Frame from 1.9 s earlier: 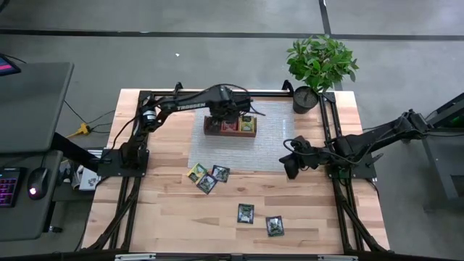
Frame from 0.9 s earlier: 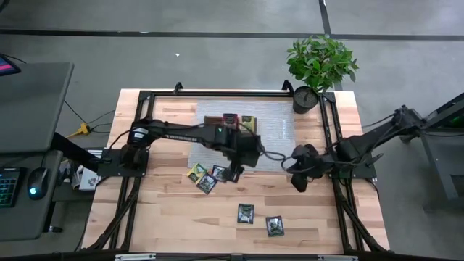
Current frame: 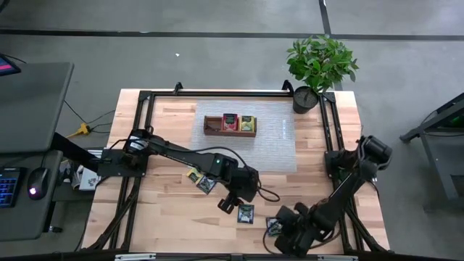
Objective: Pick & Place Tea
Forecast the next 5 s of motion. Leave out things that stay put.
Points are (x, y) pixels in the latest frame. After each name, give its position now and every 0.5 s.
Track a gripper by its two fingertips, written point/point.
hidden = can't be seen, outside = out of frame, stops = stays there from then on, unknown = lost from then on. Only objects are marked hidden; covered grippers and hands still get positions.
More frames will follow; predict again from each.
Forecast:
black tea bag: (275, 226) (275, 226) (275, 226) (275, 226) (275, 226) (274, 226) (274, 226) (266, 220) hidden hidden hidden
dark green tea bag: (246, 213) (246, 213) (246, 213) (246, 213) (246, 213) (246, 213) (246, 213) (246, 213) (242, 202) (237, 188) (237, 184)
robot's left gripper: (249, 193)/(244, 202) (248, 194)/(243, 202) (247, 193)/(242, 201) (246, 193)/(241, 201) (245, 193)/(240, 201) (245, 193)/(239, 201) (245, 193)/(239, 201) (244, 193)/(239, 201) (235, 182)/(229, 190) (228, 175)/(223, 183) (218, 172)/(216, 181)
robot's right gripper: (281, 230)/(281, 230) (279, 231)/(279, 231) (278, 227)/(278, 227) (272, 219)/(272, 219) (274, 220)/(274, 220) (273, 221)/(273, 221) (275, 225)/(275, 225) (267, 219)/(267, 219) (256, 208)/(256, 208) (253, 187)/(253, 187) (255, 185)/(255, 185)

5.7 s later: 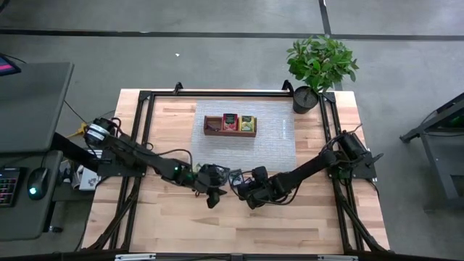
robot's left gripper: (225, 186)/(227, 193) (228, 191)/(232, 197) (231, 192)/(235, 197) (233, 194)/(236, 199) (232, 197)/(235, 202) (232, 195)/(235, 201) (233, 196)/(236, 201) (232, 197)/(235, 203) stops
robot's right gripper: (252, 186)/(252, 186) (252, 186)/(252, 186) (250, 192)/(250, 192) (248, 192)/(248, 192) (248, 192)/(248, 192) (248, 197)/(248, 197) (246, 197)/(246, 197) (244, 194)/(244, 194) (240, 191)/(240, 191) (238, 195)/(238, 195) (241, 203)/(241, 203)

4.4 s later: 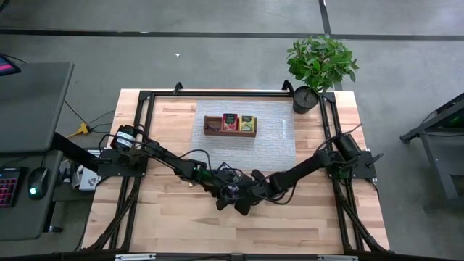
black tea bag: (233, 193) (237, 202) (238, 200) (239, 200) (239, 201) (239, 201) (239, 201) (236, 203) (235, 204) (235, 203) (235, 200)
robot's right gripper: (238, 192)/(238, 192) (241, 203)/(241, 203) (240, 199)/(240, 199) (238, 195)/(238, 195) (247, 196)/(247, 196) (247, 195)/(247, 195) (244, 196)/(244, 196) (245, 198)/(245, 198) (243, 201)/(243, 201) (245, 201)/(245, 201) (247, 200)/(247, 200)

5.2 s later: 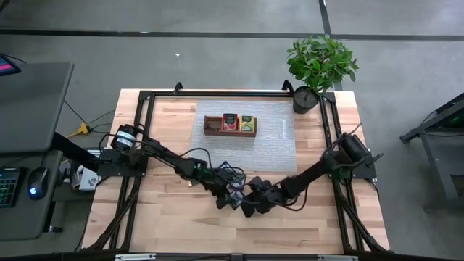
black tea bag: (236, 199) (236, 197) (234, 199) (228, 204) (224, 201) (224, 192) (221, 187) (217, 183) (216, 167) (225, 142) (230, 133)
robot's left gripper: (231, 199)/(232, 204) (232, 199)/(233, 202) (232, 201)/(232, 201) (226, 206)/(226, 206) (220, 201)/(220, 201) (223, 193)/(223, 193) (223, 192)/(223, 192) (215, 178)/(213, 183) (209, 153)/(208, 161) (212, 138)/(212, 148) (222, 127)/(222, 138)
robot's right gripper: (245, 196)/(245, 196) (243, 194)/(243, 194) (243, 195)/(243, 195) (241, 200)/(241, 200) (231, 199)/(232, 193) (229, 196)/(230, 189) (229, 192)/(229, 192) (230, 188)/(230, 188) (224, 170)/(224, 170) (237, 140)/(237, 140) (238, 133)/(238, 133)

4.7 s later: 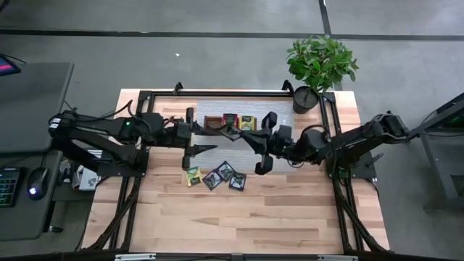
black tea bag: (231, 132) (229, 133) (228, 134) (226, 135) (222, 142) (217, 141) (211, 133) (211, 129) (214, 125) stops
robot's left gripper: (218, 134)/(217, 145) (221, 122)/(221, 134) (221, 127)/(221, 132) (222, 129)/(222, 129) (222, 135)/(222, 135) (210, 140)/(210, 140) (211, 132)/(211, 132) (214, 120)/(214, 120) stops
robot's right gripper: (241, 134)/(241, 134) (237, 134)/(237, 134) (237, 134)/(237, 134) (236, 132)/(236, 132) (236, 131)/(240, 123) (255, 141)/(260, 131) (255, 150)/(259, 140) stops

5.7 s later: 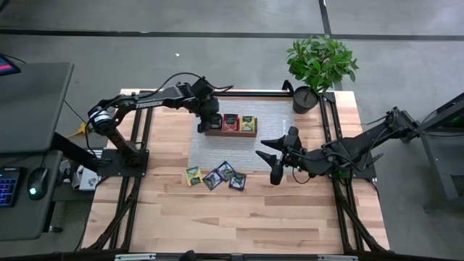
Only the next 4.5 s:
robot's left gripper: (217, 114)/(216, 123) (215, 116)/(214, 126) (217, 141)/(215, 152) (208, 161)/(208, 172) (203, 172)/(204, 182) (200, 178)/(202, 189) (201, 182)/(203, 192) stops
robot's right gripper: (256, 152)/(261, 142) (252, 165)/(256, 156) (236, 181)/(239, 173) (231, 178)/(233, 173) (226, 183)/(226, 183) (219, 182)/(219, 182) (222, 179)/(222, 179) (221, 180)/(221, 180) (216, 183)/(216, 183) (220, 180)/(220, 180)

